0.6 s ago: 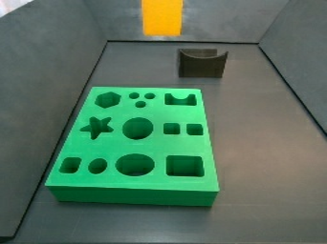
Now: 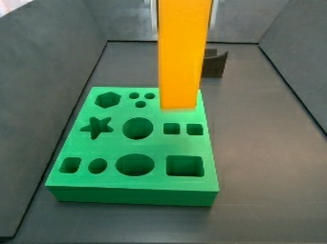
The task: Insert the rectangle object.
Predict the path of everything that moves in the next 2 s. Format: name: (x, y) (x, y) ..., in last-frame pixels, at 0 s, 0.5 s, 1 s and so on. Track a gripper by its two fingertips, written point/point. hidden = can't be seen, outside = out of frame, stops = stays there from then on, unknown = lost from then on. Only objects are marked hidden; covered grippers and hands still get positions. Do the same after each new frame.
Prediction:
orange rectangular block: (182, 48) (179, 100) (187, 117) (200, 123) (200, 120)
robot gripper: (155, 32)/(211, 29) (151, 95)/(208, 91) (158, 116)/(217, 112) (171, 122)/(232, 118) (171, 119)/(231, 115)

